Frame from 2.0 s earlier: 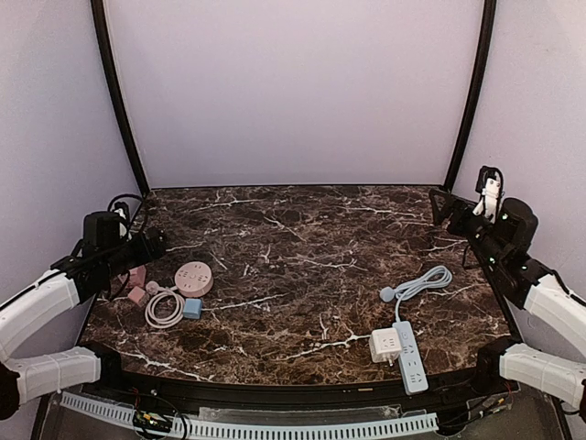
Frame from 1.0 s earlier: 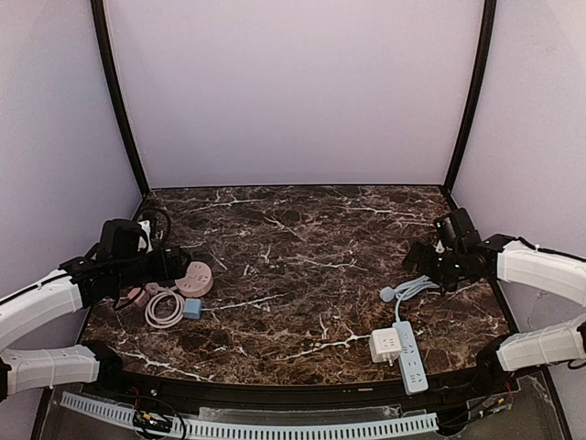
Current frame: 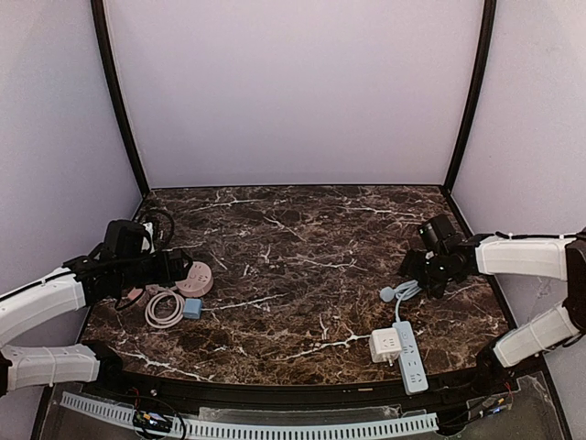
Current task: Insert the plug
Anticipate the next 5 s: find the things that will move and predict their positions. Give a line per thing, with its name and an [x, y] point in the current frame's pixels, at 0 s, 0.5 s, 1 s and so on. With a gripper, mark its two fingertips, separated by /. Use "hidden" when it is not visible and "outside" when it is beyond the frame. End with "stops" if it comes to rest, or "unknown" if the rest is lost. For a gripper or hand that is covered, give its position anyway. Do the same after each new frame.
light blue power strip: [410, 357] [410, 356] [398, 324] [374, 287] [370, 283] stops
white cube adapter: [385, 345] [385, 345] [385, 345] [385, 345] [385, 345] [385, 345] [385, 345] [385, 345] [385, 345] [385, 344] [374, 318]
robot's left gripper: [161, 266]/[192, 261] [162, 266]/[192, 261] [162, 266]/[193, 261] [165, 265]/[195, 259] [167, 265]/[197, 260] [181, 262]/[210, 261] [195, 267]/[224, 270] [209, 266]/[238, 272] [208, 265]/[238, 271] [208, 266]/[239, 272] [213, 268]/[243, 273]
robot's right gripper: [399, 271]/[424, 287] [398, 277]/[403, 280] [367, 254]/[368, 255] [338, 223]/[339, 223] [324, 209]/[344, 215] [349, 226]/[382, 233] [353, 269]/[389, 268] [368, 320]/[404, 315] [372, 351]/[406, 341] [377, 348]/[396, 343] [366, 322]/[388, 317]

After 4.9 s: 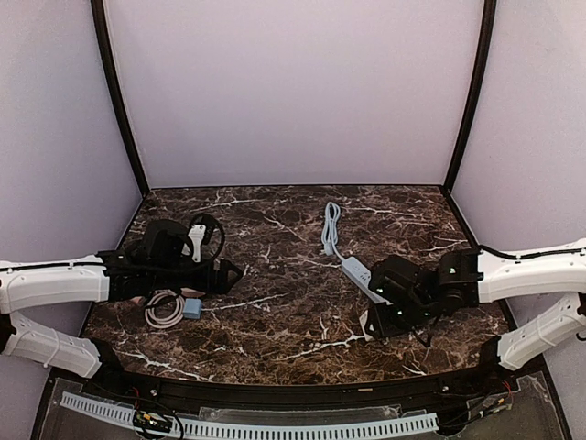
light blue power strip: [369, 282] [369, 282] [369, 282] [369, 282] [369, 282] [369, 282] [369, 282] [368, 283] [351, 291] [325, 303] [318, 306]
white cube adapter: [375, 324] [363, 284] [349, 272] [333, 283] [330, 293] [326, 288] [299, 261] [263, 257] [261, 262] [266, 272] [279, 274]
robot's left gripper: [212, 268]/[242, 274] [241, 263]/[268, 268] [282, 261]/[306, 269] [308, 266]/[332, 277] [315, 281]/[336, 293] [325, 289]/[337, 297] [279, 253]/[295, 260] [247, 252]/[264, 260] [247, 254]/[264, 264] [256, 263]/[272, 274] [274, 266]/[290, 276]
robot's right gripper: [368, 328]/[389, 323] [354, 289]/[376, 284] [343, 278]/[363, 268] [327, 296]/[346, 278] [321, 305]/[339, 285] [322, 306]/[341, 286] [333, 278]/[370, 259] [356, 298]/[388, 286] [357, 299]/[371, 293] [323, 319]/[335, 310] [311, 309]/[342, 289]

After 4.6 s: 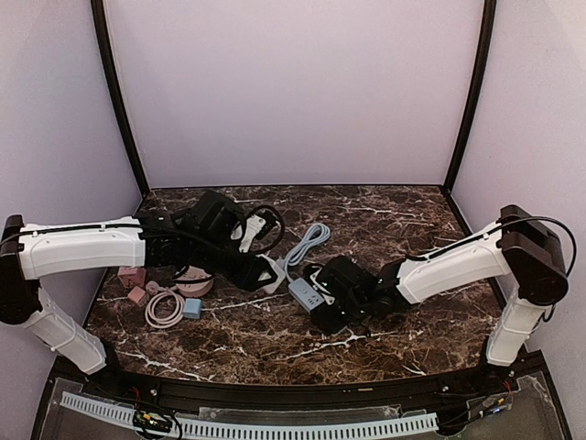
white cube adapter: [267, 275] [284, 274] [299, 275] [311, 283] [311, 288] stops
robot's left gripper: [258, 267]/[274, 278] [278, 268]/[295, 278] [292, 267]/[308, 277] [303, 276]/[319, 287] [304, 280]/[320, 292] [304, 284]/[320, 295] [305, 280]/[321, 293] [306, 280]/[322, 292] [305, 281]/[321, 293] stops
robot's right gripper: [313, 322]/[333, 307] [322, 297]/[355, 279] [353, 271]/[390, 257] [364, 267]/[402, 255] [364, 267]/[403, 255] [364, 268]/[402, 256] [363, 270]/[400, 257] stops

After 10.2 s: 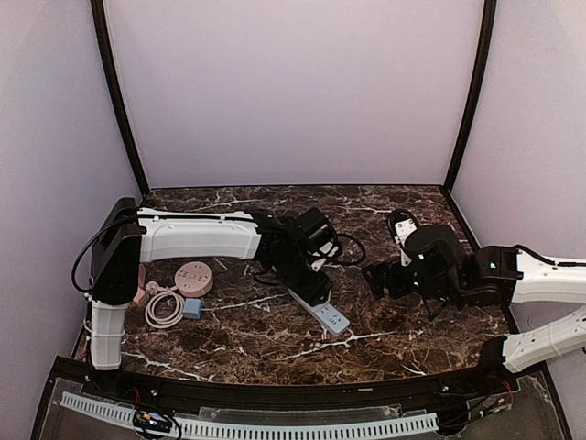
small blue charger plug: [192, 308] [192, 308] [192, 308] [192, 308] [194, 308] [202, 307] [236, 309] [273, 300] [296, 295] [302, 295] [302, 296]
robot's left gripper: [305, 287]/[324, 300] [289, 275]/[320, 295] [227, 274]/[262, 291] [174, 292]/[204, 299] [186, 308]/[205, 310] [198, 308]/[212, 309] [233, 306]/[246, 312] [266, 299]/[277, 309] [293, 296]/[301, 311] [305, 295]/[311, 311] [303, 295]/[309, 312]
robot's right gripper: [363, 270]/[401, 258] [363, 270]/[401, 258] [362, 272]/[399, 259] [360, 276]/[397, 262] [360, 276]/[397, 262] [360, 276]/[397, 262] [354, 279]/[390, 265] [337, 286]/[360, 276] [318, 303]/[338, 302] [311, 302]/[326, 303] [305, 304]/[311, 304]

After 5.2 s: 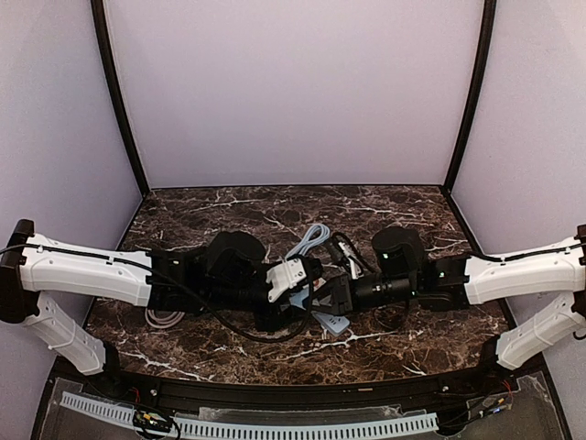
small blue charger plug: [301, 296] [321, 285] [354, 260] [368, 250] [367, 252] [368, 251] [366, 254] [331, 260] [293, 274] [268, 287] [260, 290]
robot's left gripper: [302, 292]/[310, 316] [298, 274]/[312, 307] [325, 252]/[330, 271] [351, 252]/[353, 264] [361, 253]/[362, 260] [365, 251]/[365, 259] [366, 254]/[366, 260] [326, 250]/[329, 256] [294, 272]/[302, 276] [259, 285]/[268, 288] [254, 287]/[263, 289]
robot's right gripper: [304, 305]/[310, 305] [325, 287]/[329, 285] [375, 255]/[374, 251] [372, 261]/[370, 255] [372, 263]/[370, 257] [371, 262]/[369, 255] [371, 263]/[369, 256] [360, 248]/[381, 239] [363, 270]/[394, 265] [337, 322]/[365, 314] [320, 326]/[344, 319]

